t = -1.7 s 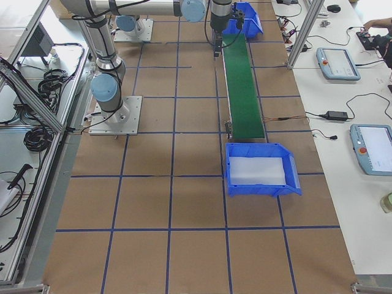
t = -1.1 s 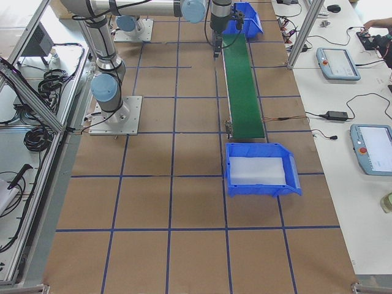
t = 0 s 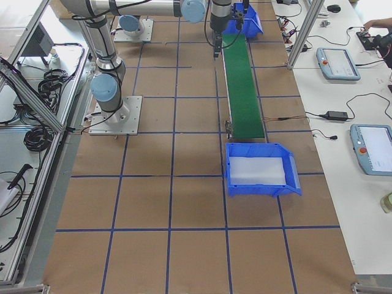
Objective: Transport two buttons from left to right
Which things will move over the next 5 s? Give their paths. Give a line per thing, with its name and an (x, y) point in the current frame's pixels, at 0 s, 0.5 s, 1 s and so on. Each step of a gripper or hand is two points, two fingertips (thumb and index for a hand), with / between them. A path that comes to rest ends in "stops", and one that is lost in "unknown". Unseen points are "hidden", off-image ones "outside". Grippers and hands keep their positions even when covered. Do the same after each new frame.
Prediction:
robot's left gripper: (243, 7)/(244, 14) (243, 12)/(244, 18) (244, 17)/(245, 23) (243, 21)/(244, 27) (244, 22)/(244, 24) (243, 10)/(243, 12) (240, 1)/(241, 3) (238, 17)/(239, 20) (234, 31)/(235, 34) (234, 37)/(234, 41) (237, 25)/(239, 34)

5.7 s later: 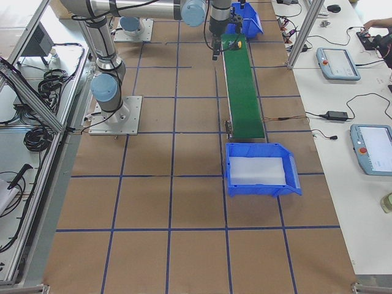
yellow-capped push button: (235, 45) (235, 46) (235, 48) (235, 49) (236, 51) (236, 52) (236, 53) (236, 55) (237, 56) (237, 58) (237, 59)
robot's left gripper: (239, 4)/(242, 10) (236, 10)/(239, 16) (233, 17)/(235, 21) (232, 21)/(233, 26) (231, 22)/(233, 27) (233, 20)/(234, 25) (232, 20)/(234, 25) (234, 20)/(235, 23) (234, 8)/(235, 11) (233, 9)/(233, 13) (237, 28)/(237, 32)
robot's right gripper: (214, 47)/(214, 60) (214, 48)/(214, 60) (213, 47)/(214, 60) (213, 47)/(214, 60) (213, 48)/(214, 60) (212, 48)/(213, 60) (211, 48)/(211, 61) (211, 49)/(212, 61) (217, 48)/(217, 61) (225, 48)/(226, 61) (231, 49)/(232, 61)

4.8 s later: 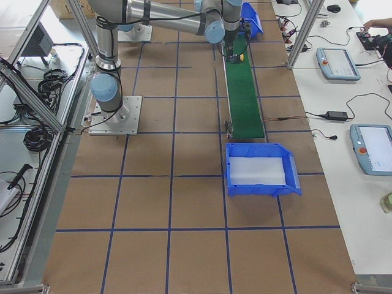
yellow-capped push button: (237, 59) (237, 60) (238, 62) (238, 64) (239, 65) (239, 66) (239, 78) (239, 99) (239, 120) (240, 134) (241, 145)
human hand: (368, 29)/(364, 29) (368, 29)/(364, 29) (368, 29)/(364, 29) (368, 27)/(364, 27) (368, 22)/(363, 23) (368, 17)/(362, 18) outside outside outside outside outside
robot's left gripper: (236, 22)/(236, 26) (237, 33)/(237, 37) (238, 18)/(238, 26) outside/(233, 4) outside stops
robot's right gripper: (229, 49)/(230, 61) (232, 50)/(233, 61) (233, 52)/(234, 63) (234, 55)/(235, 65) (235, 57)/(235, 68) (235, 62)/(236, 68) (239, 69)/(239, 73) (242, 84)/(244, 89) (237, 116)/(239, 121) (228, 146)/(231, 153) (234, 160)/(237, 167)

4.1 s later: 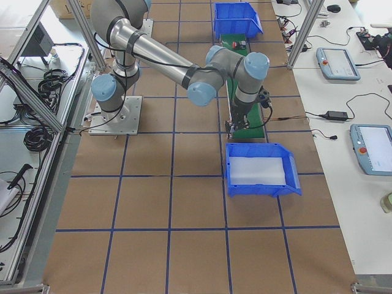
yellow-capped push button: (239, 125) (240, 137) (241, 148) (242, 160) (243, 164) (243, 166) (244, 168) stops
red-capped push button: (239, 45) (239, 46) (239, 47) (239, 49) (240, 50) (240, 52) (240, 54) (241, 55) (241, 57) hidden hidden
robot's right gripper: (233, 124)/(236, 130) (229, 151)/(231, 158) (236, 161)/(238, 168) (241, 159)/(244, 165) (242, 160)/(244, 166) (241, 163)/(244, 169) (241, 166)/(244, 172) (241, 167)/(244, 174) (242, 166)/(246, 175) (252, 155)/(257, 163) (264, 108)/(270, 115)

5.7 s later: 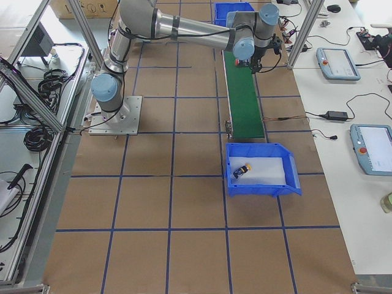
red-capped push button: (242, 62) (242, 64) (242, 66) (243, 67) (243, 68) (246, 77) (251, 97) (257, 116) (259, 132) (261, 147) (265, 155)
robot's right gripper: (252, 68)/(254, 74) (248, 58)/(249, 67) (247, 58)/(248, 67) (249, 59)/(249, 68) (249, 63)/(249, 70) (252, 67)/(253, 72) (259, 79)/(262, 85) (263, 107)/(267, 113) (263, 129)/(268, 136) (268, 141)/(272, 149) (273, 151)/(278, 158)

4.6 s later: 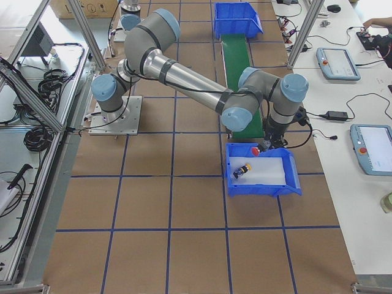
red-capped push button: (261, 148) (265, 155) (268, 162) (267, 168) (266, 173) stops
robot's right gripper: (268, 143)/(273, 150) (273, 151)/(278, 158) (274, 156)/(279, 164) (273, 161)/(277, 168) (272, 167)/(276, 174) (272, 166)/(276, 174) (271, 166)/(276, 174) (272, 161)/(278, 173) (275, 139)/(282, 151) (277, 96)/(285, 105) (265, 57)/(273, 67)

